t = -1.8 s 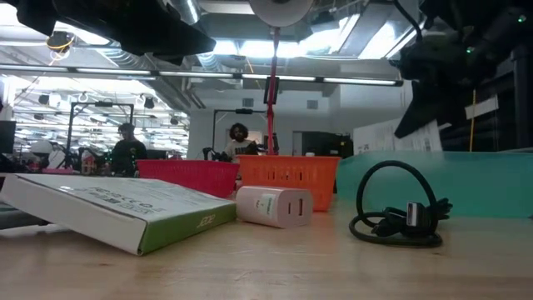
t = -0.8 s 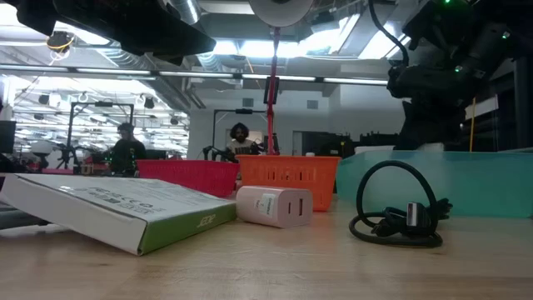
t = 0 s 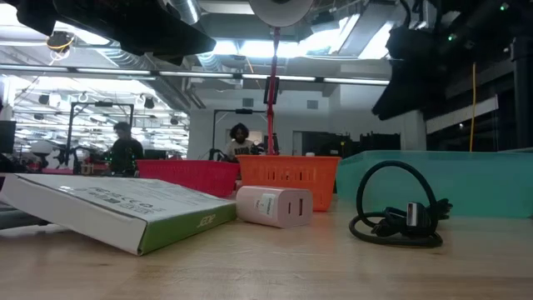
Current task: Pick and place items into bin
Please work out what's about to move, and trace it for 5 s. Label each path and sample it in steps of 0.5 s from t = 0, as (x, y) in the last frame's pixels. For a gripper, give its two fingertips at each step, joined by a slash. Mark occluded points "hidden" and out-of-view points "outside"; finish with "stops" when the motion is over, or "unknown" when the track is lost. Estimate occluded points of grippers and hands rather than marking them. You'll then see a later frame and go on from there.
robot's left gripper: (213, 46)/(213, 46) (213, 46)/(213, 46) (213, 46)/(213, 46) (214, 46)/(213, 45) (214, 46)/(213, 45) (214, 45)/(213, 45) (214, 45)/(213, 45) (216, 41)/(216, 41) (193, 24)/(193, 24) (183, 63)/(182, 60) (148, 94)/(148, 86)
robot's right gripper: (372, 114)/(377, 118) (367, 92)/(370, 99) (361, 71)/(362, 79) (362, 72)/(362, 79) (366, 68)/(365, 75) (356, 61)/(353, 69) (329, 70)/(327, 77) (355, 72)/(352, 79) (377, 65)/(376, 66) (377, 65)/(376, 66) (368, 73)/(367, 75)

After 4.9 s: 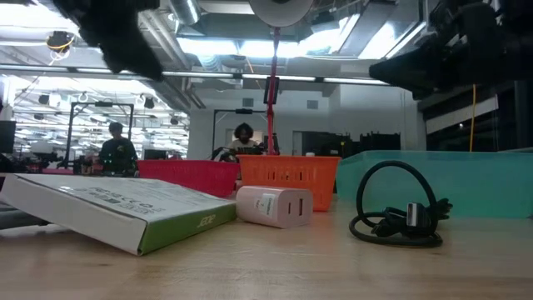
pink phone case: hidden hidden hidden hidden hidden hidden (137, 116) (171, 116) (181, 141) (186, 151) hidden
robot's left gripper: (161, 80)/(160, 73) (117, 128)/(122, 123) (77, 170)/(86, 171) (64, 188)/(75, 191) (62, 201)/(68, 205) (76, 188)/(76, 189) (135, 123)/(135, 123) (182, 115)/(182, 115) (181, 144)/(181, 144) (189, 153)/(189, 154) (190, 152)/(188, 154)
robot's right gripper: (369, 72)/(368, 73) (363, 82)/(363, 84) (363, 88)/(363, 89) (364, 92)/(363, 94) (364, 94)/(363, 95) (364, 94)/(363, 96) (364, 97)/(364, 98) stops

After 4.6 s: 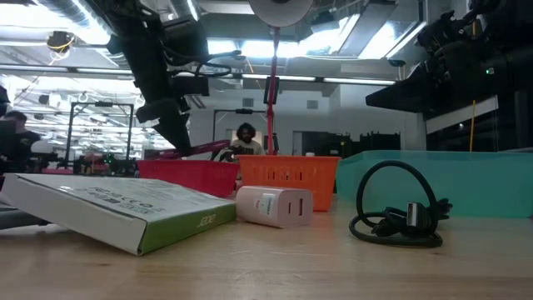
robot's left gripper: (189, 153)/(189, 154) (190, 152)/(188, 154) (195, 135)/(193, 136) (186, 119)/(186, 119) (165, 103)/(165, 103) (131, 85)/(131, 85) (30, 35)/(30, 35) outside outside outside outside
robot's right gripper: (365, 101)/(364, 102) (365, 102)/(365, 103) (365, 102)/(365, 103) (366, 103)/(365, 104) (367, 102)/(366, 104) (377, 102)/(374, 105) (379, 114)/(377, 116) (381, 120)/(379, 122) stops

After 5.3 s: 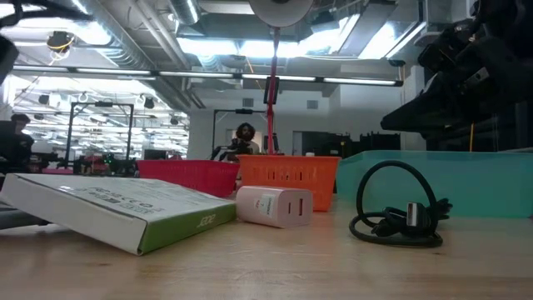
green wall charger: hidden hidden hidden hidden (210, 49) (253, 87) (279, 109) hidden hidden hidden hidden
robot's left gripper: outside outside outside (112, 57)/(97, 47) (223, 64)/(218, 55) (274, 98)/(271, 93) (281, 120)/(281, 117) (288, 155)/(288, 155) (289, 146)/(289, 145) (237, 108)/(233, 98) (175, 141)/(167, 127)

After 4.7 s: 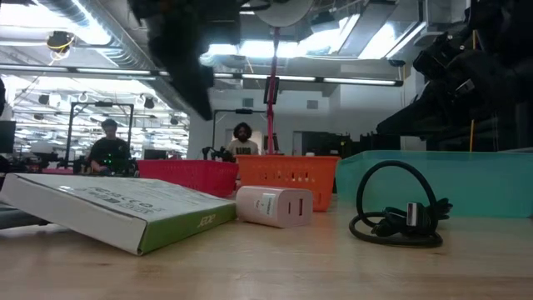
white and green Acer box: (122, 210) (122, 210) (122, 210) (129, 213) (139, 218) stops
pink USB charger: (274, 207) (274, 207) (274, 207) (280, 207) (287, 207) stops
robot's left gripper: (209, 118)/(204, 106) (167, 156)/(158, 138) (146, 186)/(143, 167) (155, 196)/(154, 175) (162, 208)/(159, 184) (158, 205)/(155, 178) (162, 201)/(160, 174) (166, 196)/(165, 168) (165, 202)/(166, 175) (155, 206)/(156, 179) (163, 208)/(165, 181)
robot's right gripper: (377, 130)/(375, 132) (384, 128)/(382, 132) (392, 126)/(388, 130) stops

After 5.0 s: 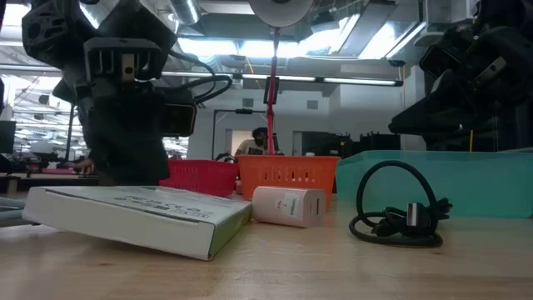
black phone case: hidden (153, 191) (150, 183) (152, 171) (146, 143) (139, 116) (103, 95) (62, 81) (64, 81) (44, 100) (28, 120)
white and green Acer box: (141, 218) (139, 232) (139, 232) (142, 232) (142, 232) (142, 232) (142, 232) (142, 232) (141, 227) (126, 228) (107, 232)
grey coiled cable: (43, 212) (43, 212) (43, 212) (43, 212) (43, 212) (43, 212) (43, 212) (43, 212) (43, 212) (36, 211) (26, 210)
robot's left gripper: (163, 208)/(165, 181) (165, 210)/(165, 178) (161, 207)/(154, 176) (171, 192)/(159, 162) (176, 138)/(166, 124) (115, 83)/(115, 83) (45, 35)/(44, 34) (54, 89)/(53, 88) (77, 92)/(67, 85) (89, 93)/(69, 72) (88, 127)/(73, 90)
robot's right gripper: (391, 125)/(388, 129) (391, 125)/(388, 129) (392, 126)/(389, 130) (388, 113)/(385, 117) (361, 82)/(361, 82) (312, 76)/(312, 76) (255, 104)/(255, 104) (240, 167)/(240, 167) (244, 209)/(244, 209) (244, 242)/(244, 242) (251, 253)/(251, 253)

